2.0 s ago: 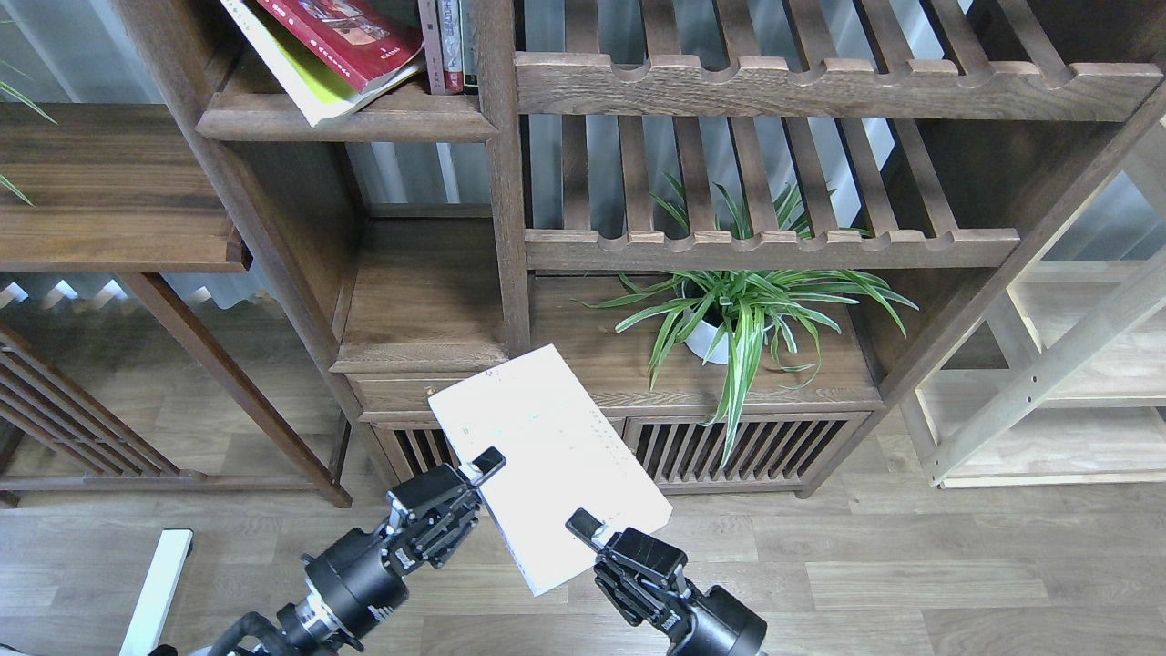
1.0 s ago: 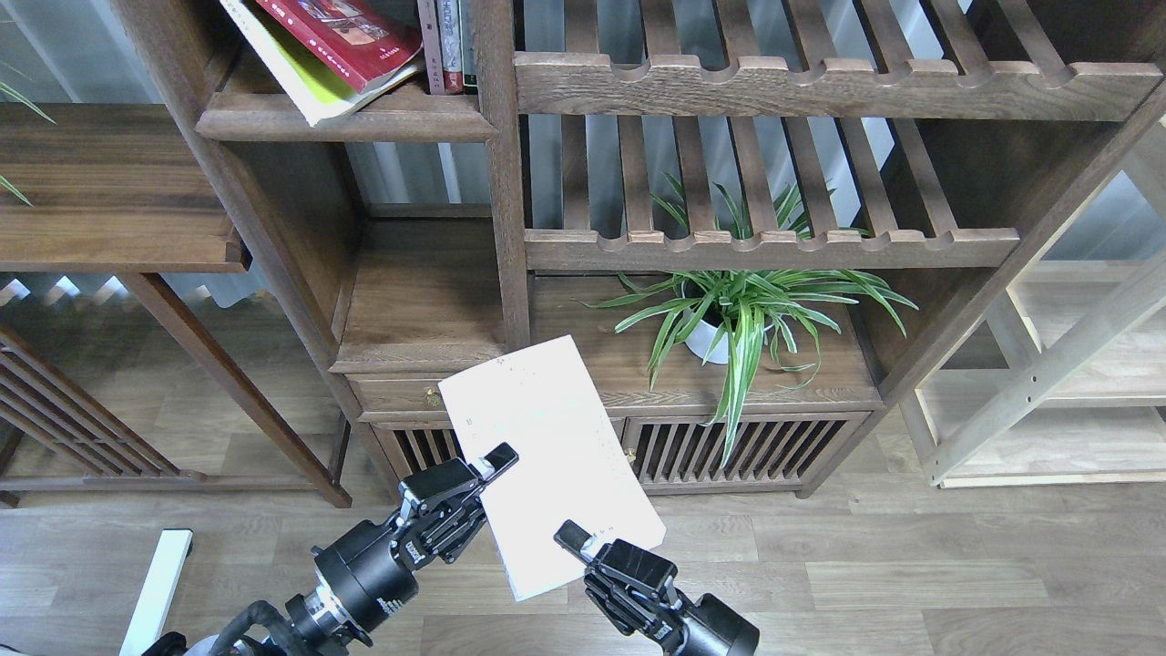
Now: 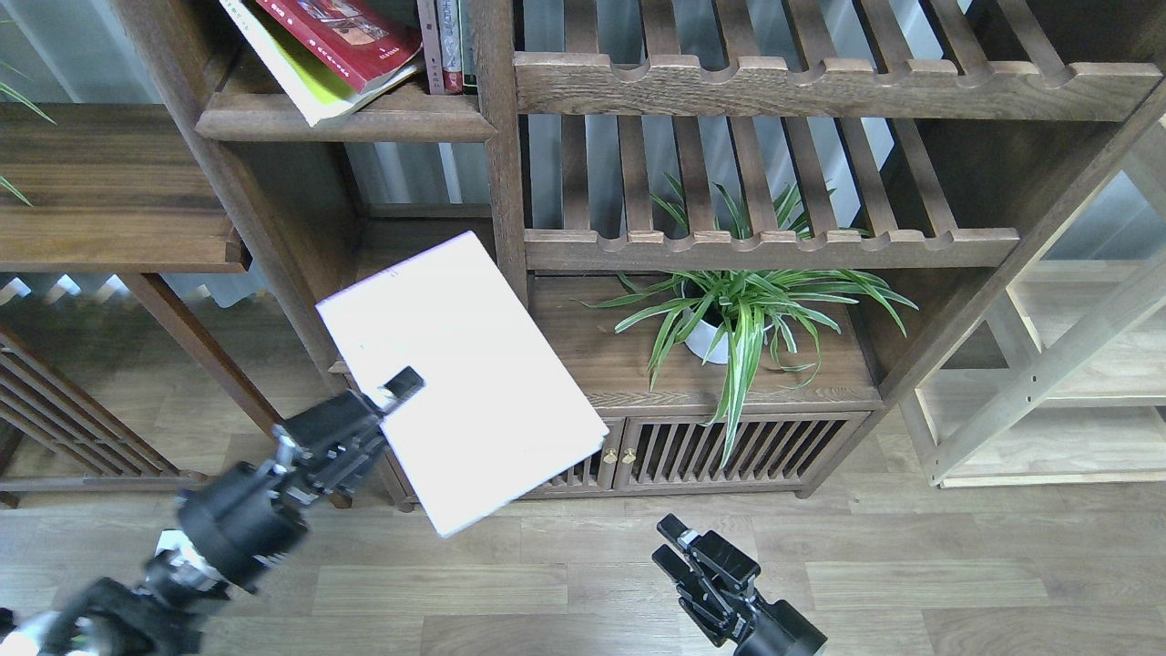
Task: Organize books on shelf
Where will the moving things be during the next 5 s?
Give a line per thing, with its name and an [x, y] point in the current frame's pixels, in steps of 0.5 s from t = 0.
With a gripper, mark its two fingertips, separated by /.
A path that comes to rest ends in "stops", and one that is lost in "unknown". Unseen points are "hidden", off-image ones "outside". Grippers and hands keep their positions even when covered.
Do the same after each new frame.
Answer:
white book: [459, 379] [348, 246] [305, 67] [319, 8] [346, 5] [345, 1] [343, 2] hidden [176, 0] [204, 4] [233, 5]
robot's left gripper: [430, 377]/[437, 385] [293, 230]/[302, 238] [259, 22]/[270, 33] outside outside outside outside outside outside outside outside
robot's right gripper: [676, 520]/[638, 550] [689, 528]/[652, 556] [691, 525]/[653, 553] [706, 518]/[668, 544] [704, 505]/[665, 530] [759, 485]/[720, 505] [773, 474]/[734, 491] [782, 478]/[742, 495] [788, 511]/[750, 528] [787, 531]/[748, 547] [809, 558]/[769, 576]

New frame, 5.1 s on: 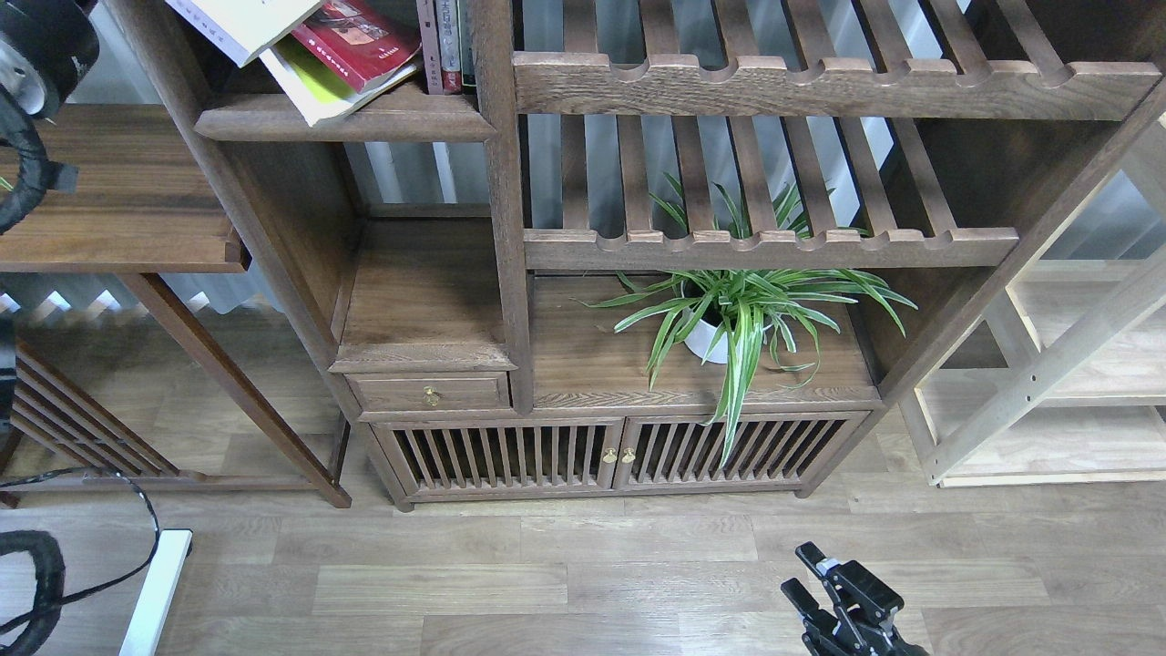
white book: [240, 5] [320, 1] [347, 0] [364, 2] [359, 4] [341, 11] [358, 7] [370, 5] [363, 11] [356, 17] [353, 20]
robot's left gripper: outside outside outside outside outside outside outside outside outside outside/[339, 0] outside/[360, 36]
robot's right gripper: [810, 559]/[770, 577] [852, 545]/[812, 559] [847, 534]/[807, 547] [850, 529]/[809, 542] [855, 527]/[814, 538] [853, 523]/[811, 534] [849, 523]/[808, 533] [850, 522]/[809, 533] [847, 515]/[804, 526] [845, 503]/[802, 515] [844, 456]/[801, 470]

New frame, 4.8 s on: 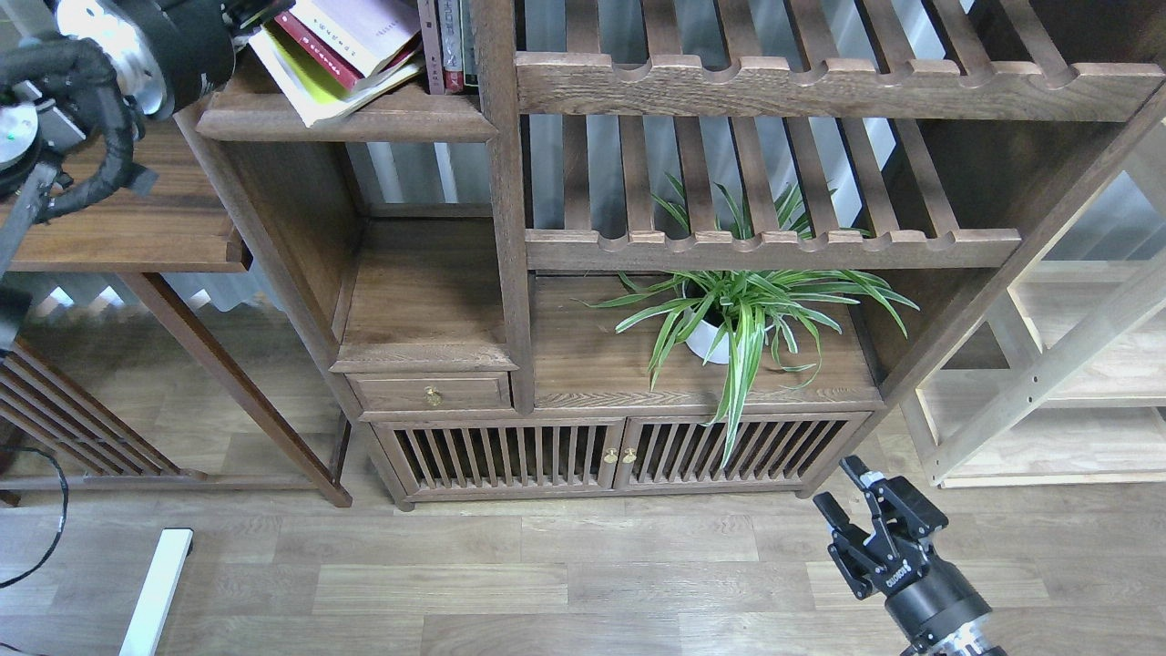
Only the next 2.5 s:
robot's left gripper: outside/[355, 17] [313, 15]/[386, 111] [321, 144]/[400, 222] [326, 181]/[407, 248] [323, 187]/[404, 250] [317, 188]/[400, 251]
robot's right gripper: [847, 476]/[804, 488] [853, 369]/[808, 384] [848, 317]/[799, 338] [848, 250]/[795, 275] [875, 203]/[818, 231] [886, 201]/[823, 231]

